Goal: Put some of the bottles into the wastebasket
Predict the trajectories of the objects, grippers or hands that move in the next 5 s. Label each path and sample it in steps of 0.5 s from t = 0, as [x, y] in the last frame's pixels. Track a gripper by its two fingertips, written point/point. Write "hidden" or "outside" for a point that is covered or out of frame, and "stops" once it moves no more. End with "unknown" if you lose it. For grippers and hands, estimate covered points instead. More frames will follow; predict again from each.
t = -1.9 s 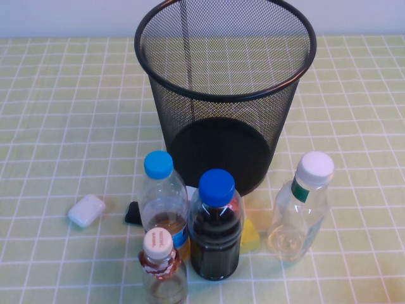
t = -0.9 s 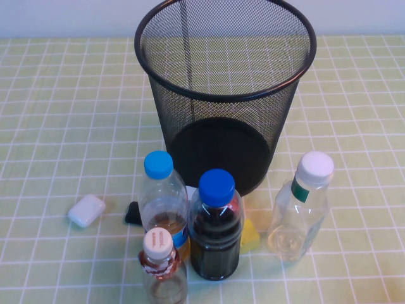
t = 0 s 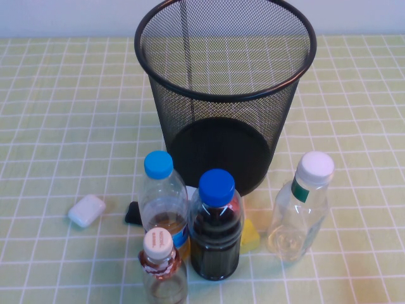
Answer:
clear bottle with white cap and green label: [300, 209] [300, 209] [300, 209] [300, 209] [300, 209] [300, 209] [313, 205] [348, 199] [374, 131] [341, 16] [229, 47]
robot's right gripper: outside outside outside outside [331, 172]/[365, 148] [287, 164]/[320, 144] [311, 152]/[323, 147] [335, 142]/[335, 142] outside outside outside

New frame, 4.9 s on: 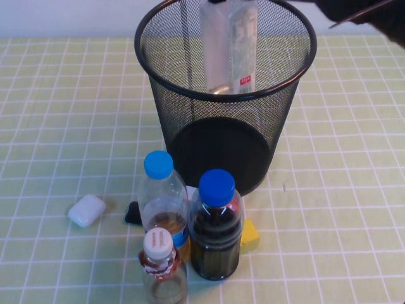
clear bottle with white cap and green label: [229, 37] [230, 87] [226, 123] [223, 125] stops

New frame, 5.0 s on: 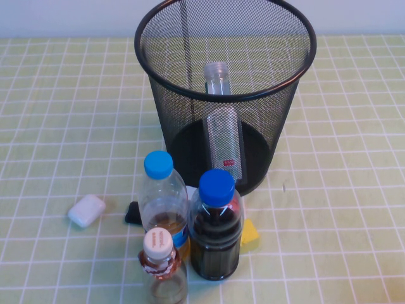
small clear bottle with torn brown label: [163, 272] [163, 272] [163, 272] [163, 272] [163, 272] [163, 272] [164, 273] [164, 277] [138, 275] [51, 189] [137, 36]
robot's left gripper: outside [38, 279]/[38, 279] [126, 278]/[126, 278] [122, 277]/outside [152, 254]/outside [164, 255]/[202, 299] [173, 265]/[199, 294] [178, 272]/[195, 290] [160, 286]/outside [78, 181]/[102, 204] outside

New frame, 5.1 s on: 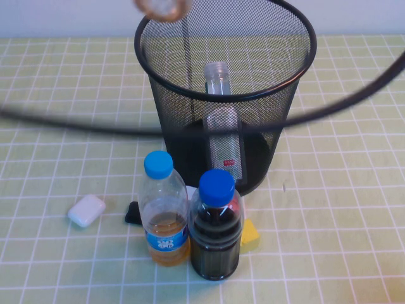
clear bottle with white cap and green label: [223, 125] [223, 125] [235, 122] [232, 121] stops
small clear bottle with torn brown label: [163, 2] [206, 5] [201, 114] [204, 148] stops
robot's left gripper: outside outside [227, 14]/[266, 30] outside [55, 12]/[55, 12] [70, 227]/[71, 227] [44, 251]/[44, 251] outside outside stops

